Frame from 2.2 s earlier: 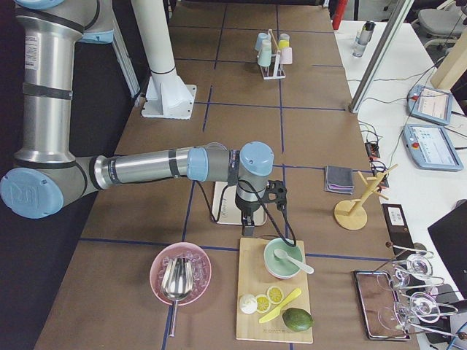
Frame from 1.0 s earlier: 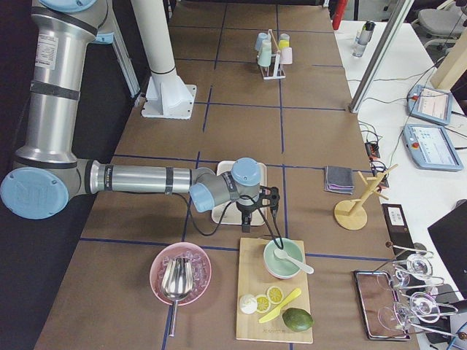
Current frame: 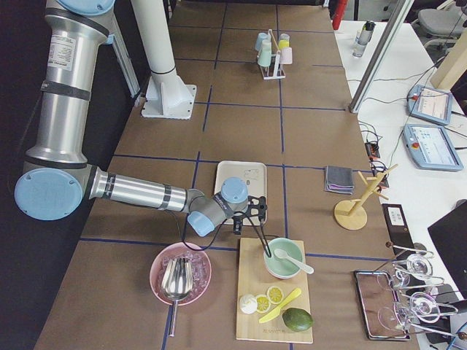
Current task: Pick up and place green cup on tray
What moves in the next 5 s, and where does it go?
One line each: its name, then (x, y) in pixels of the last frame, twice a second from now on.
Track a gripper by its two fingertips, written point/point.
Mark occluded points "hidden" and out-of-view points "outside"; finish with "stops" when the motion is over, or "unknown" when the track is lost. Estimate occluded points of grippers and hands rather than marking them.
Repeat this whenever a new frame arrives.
cream rectangular tray: (240, 192) (240, 191) (241, 190) (242, 185) (247, 163) (252, 141) (256, 118) (255, 110) (253, 106) (249, 106) (249, 106)
robot's right gripper: (241, 211)/(239, 230) (238, 215)/(237, 229) (238, 222)/(238, 223) (239, 217)/(239, 218) (243, 200)/(243, 201) (251, 169)/(251, 170) (254, 142)/(254, 143) (253, 128)/(253, 129) (247, 125)/(247, 126) (247, 123)/(247, 128) (258, 121)/(257, 135)

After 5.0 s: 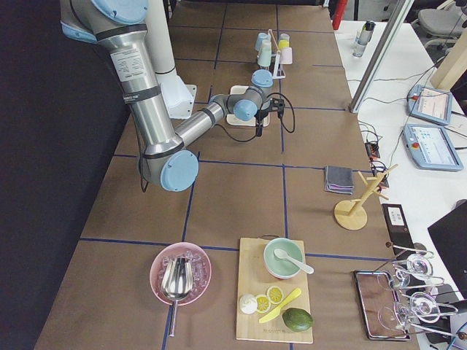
robot's left gripper: outside/(249, 0) outside outside outside outside/(269, 2) (285, 6)/(274, 13) (288, 18)/(274, 24) (282, 28)/(267, 34) (275, 35)/(261, 36) (270, 39)/(258, 36) (266, 47)/(255, 42)
robot's right gripper: (259, 121)/(258, 136) (271, 141)/(274, 156) (265, 184)/(274, 203) (241, 215)/(250, 239) (237, 217)/(245, 241) stops

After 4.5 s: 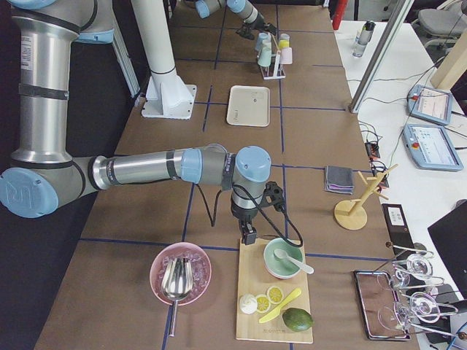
light green cup: (265, 57) (265, 57) (265, 57) (265, 57) (265, 57) (265, 57) (265, 55) (265, 52) (265, 48) (265, 44) (265, 40)
robot's left gripper: (270, 39)/(258, 36) (266, 46)/(255, 41) (266, 52)/(255, 47) (269, 58)/(258, 53) (269, 61)/(258, 57) (267, 64)/(256, 60) (267, 64)/(256, 61) (267, 63)/(259, 61) (268, 60)/(260, 58) (267, 51)/(259, 49) (269, 37)/(260, 37)

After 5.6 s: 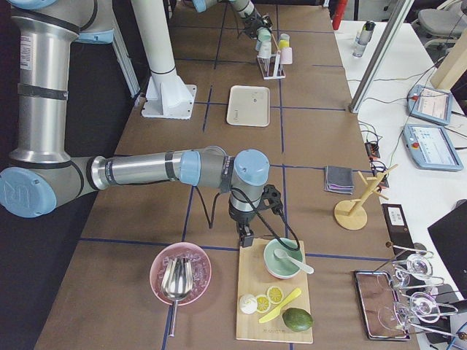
light green cup: (264, 35) (264, 41) (264, 47) (262, 62) (259, 78) (256, 91) (255, 93) (255, 95) (255, 99) (251, 97) (251, 97)
robot's left gripper: (267, 37)/(257, 43) (266, 40)/(257, 48) (265, 48)/(257, 56) (263, 70)/(254, 77) (260, 86)/(251, 92) (260, 94)/(250, 101) (259, 95)/(248, 101) (258, 96)/(247, 103) (258, 97)/(247, 103) (259, 95)/(247, 102) (261, 86)/(248, 92)

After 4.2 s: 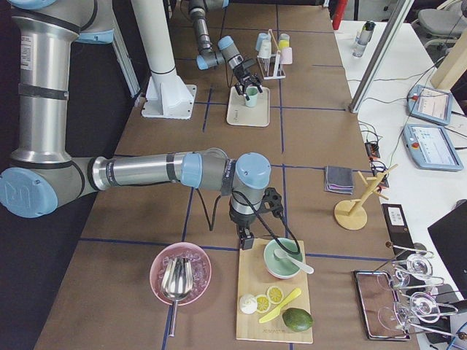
robot's left gripper: (258, 97)/(247, 103) (260, 92)/(247, 99) (262, 81)/(249, 87) (268, 56)/(255, 63) (273, 31)/(260, 40) (279, 6)/(270, 14) outside/(265, 5) (251, 4)/(250, 10) stops

